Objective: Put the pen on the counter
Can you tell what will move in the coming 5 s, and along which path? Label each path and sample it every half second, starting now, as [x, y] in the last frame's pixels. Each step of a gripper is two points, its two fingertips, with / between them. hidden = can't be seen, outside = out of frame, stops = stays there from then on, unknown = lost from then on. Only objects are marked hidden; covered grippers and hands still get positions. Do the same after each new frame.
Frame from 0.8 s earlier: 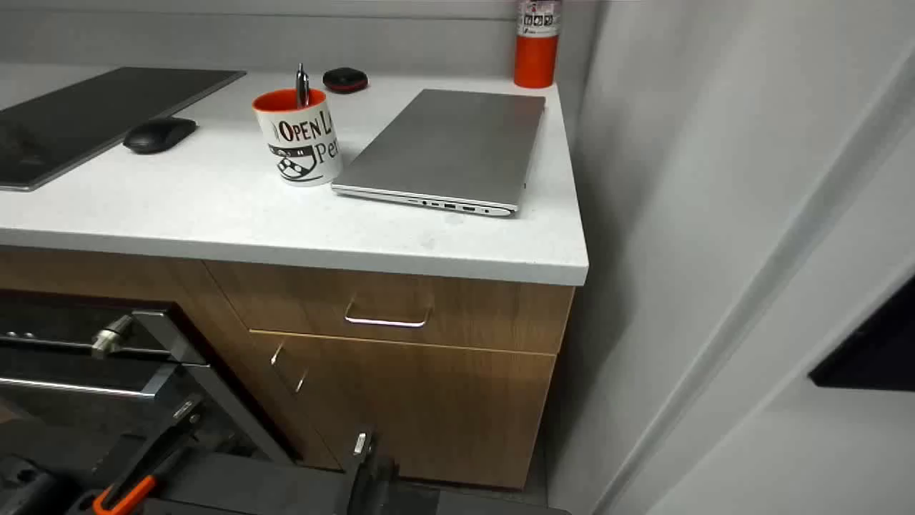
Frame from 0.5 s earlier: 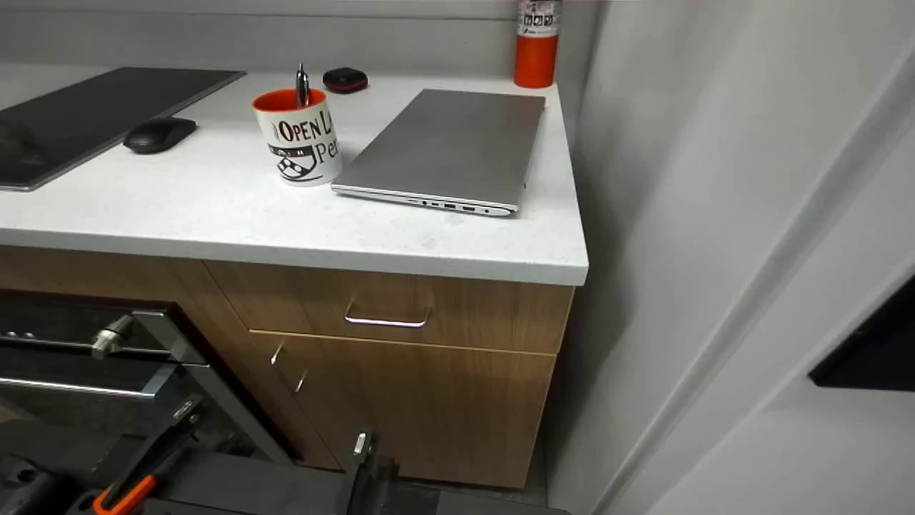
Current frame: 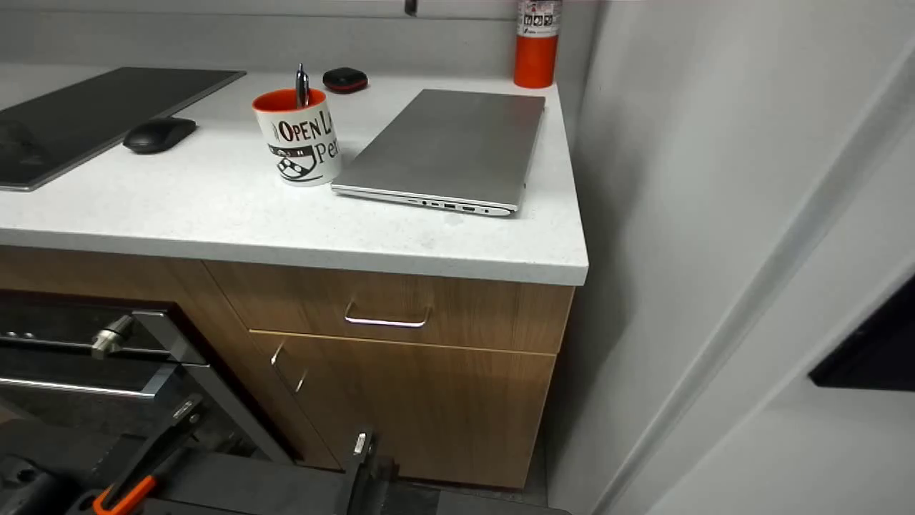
black robot gripper: [323, 0]/[410, 16] [291, 4]/[383, 26] [272, 8]/[366, 31] [274, 9]/[367, 31] [275, 13]/[366, 32] [265, 34]/[351, 48] [249, 48]/[334, 61] [244, 56]/[327, 68] [241, 62]/[322, 74] [257, 63]/[317, 72] [276, 63]/[313, 69]

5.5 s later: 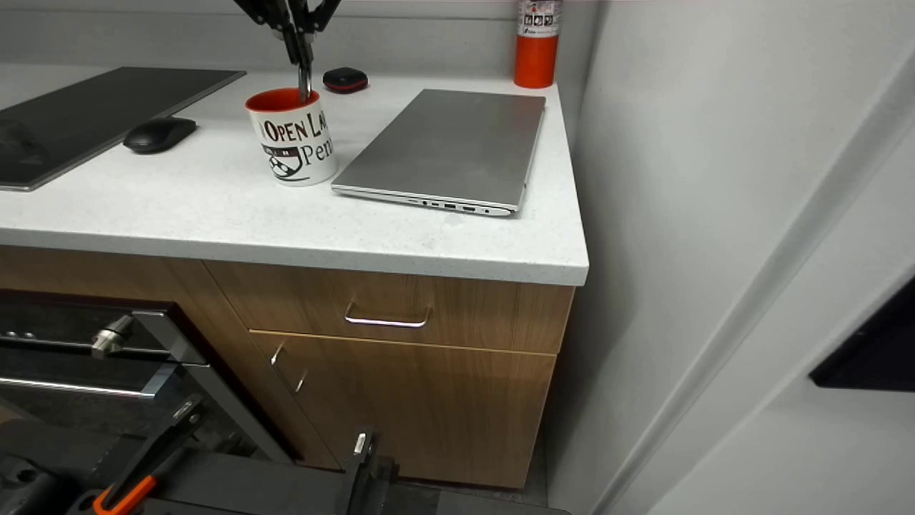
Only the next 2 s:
black pen: [306, 99] [288, 58] [189, 0] [158, 80] [202, 140]
black robot gripper: [296, 63]/[307, 66] [289, 23]/[296, 26] outside [146, 42]/[159, 47] [195, 98]/[212, 102]

